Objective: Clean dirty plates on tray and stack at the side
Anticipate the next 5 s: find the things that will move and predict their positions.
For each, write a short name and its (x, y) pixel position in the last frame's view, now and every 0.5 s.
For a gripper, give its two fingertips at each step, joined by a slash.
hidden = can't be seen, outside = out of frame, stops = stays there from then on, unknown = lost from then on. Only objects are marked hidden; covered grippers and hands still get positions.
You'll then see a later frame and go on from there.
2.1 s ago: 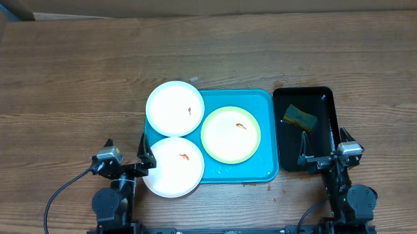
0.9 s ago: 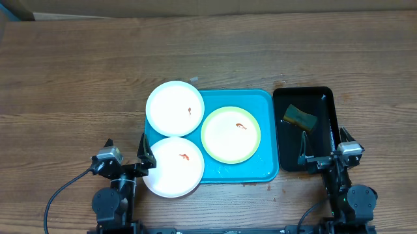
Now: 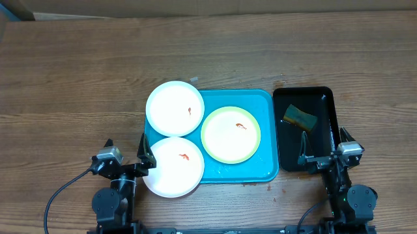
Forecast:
robot's left gripper: (112, 140)/(144, 135) (112, 140)/(144, 135) (123, 138)/(154, 138) (122, 101)/(154, 95) (177, 120)/(192, 116) (198, 137)/(210, 136) (200, 139)/(209, 138) (206, 133)/(208, 133) (204, 130)/(207, 130) (204, 132)/(204, 132) (200, 136)/(203, 136)

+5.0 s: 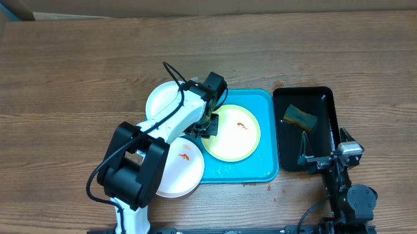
robot's right gripper: (303, 133)/(339, 129) (303, 133)/(339, 129) (303, 133)/(339, 129) (303, 133)/(339, 129) (308, 132)/(345, 129) (302, 103)/(336, 103) (297, 111)/(322, 112) (297, 115)/(319, 114) (295, 112)/(319, 111) (298, 124)/(312, 123) (296, 135)/(320, 141)

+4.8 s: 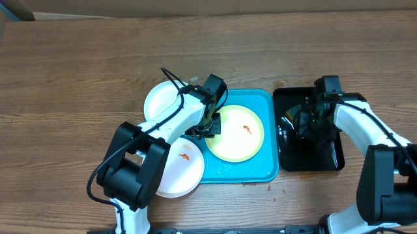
robot's right gripper: (298, 135)/(313, 137) (295, 120)/(321, 124) (293, 126)/(308, 126) (292, 129)/(311, 130) (299, 132)/(303, 132) (289, 118)/(311, 119) (291, 114)/(308, 115) (297, 114)/(302, 115) (292, 122)/(309, 123) (298, 121)/(303, 121) (301, 125)/(302, 125)

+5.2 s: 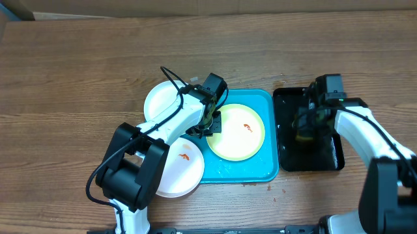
green and yellow sponge: (304, 127) (307, 126) (302, 124) (271, 114) (252, 120) (251, 123) (251, 126) (244, 126) (238, 127) (273, 119) (303, 119)
robot's right gripper: (303, 122)/(304, 122) (318, 118)/(318, 118) (305, 117)/(305, 117) (267, 112)/(267, 112) (253, 119)/(253, 119) (252, 123)/(252, 123) (248, 127)/(248, 127) (241, 132)/(241, 132) (234, 127)/(234, 127) (282, 110)/(283, 110) (303, 114)/(303, 114)

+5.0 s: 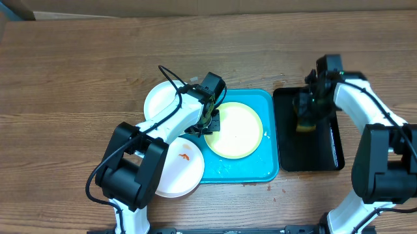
green and yellow sponge: (305, 119) (306, 122) (308, 125) (307, 126) (302, 121) (270, 121) (238, 122) (231, 124) (237, 118) (269, 113) (292, 116)
robot's right gripper: (303, 116)/(303, 116) (304, 117)/(305, 118) (302, 117)/(309, 118) (308, 112)/(309, 112) (298, 114)/(298, 115) (264, 110)/(264, 110) (229, 115)/(229, 115) (229, 121)/(229, 121) (235, 110)/(236, 110) (265, 103)/(265, 103) (305, 120)/(305, 121)

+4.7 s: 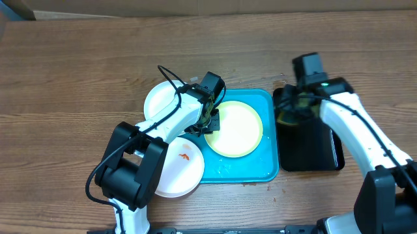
yellow-green plate: (233, 129) (233, 129) (233, 129) (233, 129) (234, 128) (235, 128) (235, 125) (238, 108) (253, 91) (281, 81) (301, 68)
green and yellow sponge: (289, 113) (294, 119) (299, 124) (304, 130) (303, 131) (307, 130) stops
robot's left gripper: (203, 130)/(207, 130) (203, 130)/(207, 129) (203, 130)/(208, 129) (204, 130)/(207, 130) (205, 130)/(207, 130) (204, 130)/(208, 130) (207, 129)/(207, 129) (208, 107)/(208, 107) (220, 82)/(221, 82) (252, 77)/(252, 77) (275, 68)/(276, 68)
robot's right gripper: (290, 105)/(290, 105) (303, 124)/(305, 125) (293, 116)/(316, 124) (302, 109)/(310, 112) (298, 134)/(300, 135) (298, 111)/(313, 116) (331, 95)/(360, 110) (336, 95)/(364, 111) stops

